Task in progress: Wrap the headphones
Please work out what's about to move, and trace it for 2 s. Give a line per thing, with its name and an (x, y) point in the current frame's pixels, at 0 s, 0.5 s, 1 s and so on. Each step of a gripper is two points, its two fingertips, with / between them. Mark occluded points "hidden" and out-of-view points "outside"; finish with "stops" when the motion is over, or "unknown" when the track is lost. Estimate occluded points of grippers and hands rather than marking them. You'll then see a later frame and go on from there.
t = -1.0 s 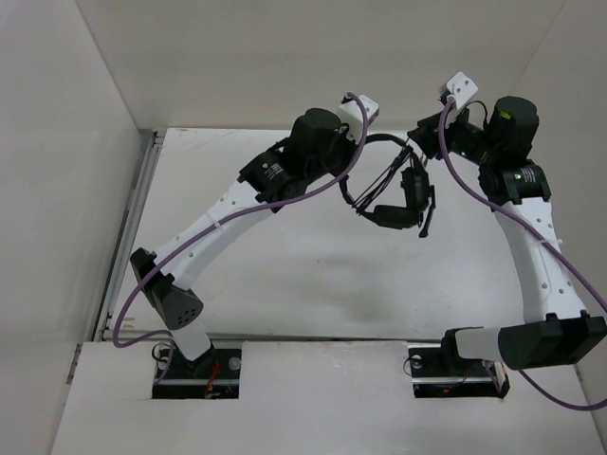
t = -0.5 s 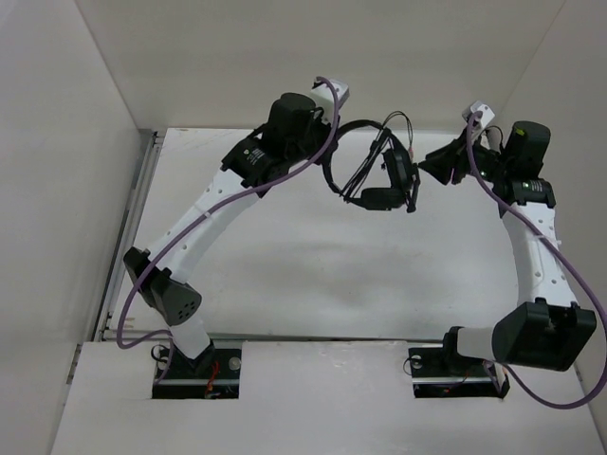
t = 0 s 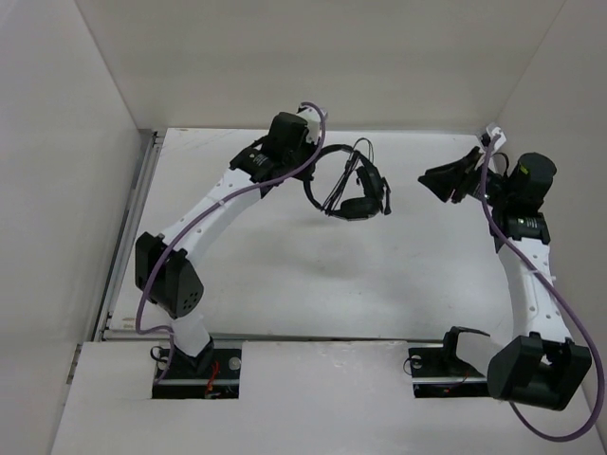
black headphones with cable: (347, 182) (347, 199) (335, 206) stops
robot's left gripper: (311, 167)/(314, 168) (313, 186)/(316, 187) (304, 200)/(306, 200) (293, 192)/(313, 195) (275, 131)/(308, 147)
robot's right gripper: (419, 176)/(425, 171) (418, 184)/(425, 179) (424, 190)/(432, 185) (429, 192)/(437, 187) (469, 194)/(484, 194)

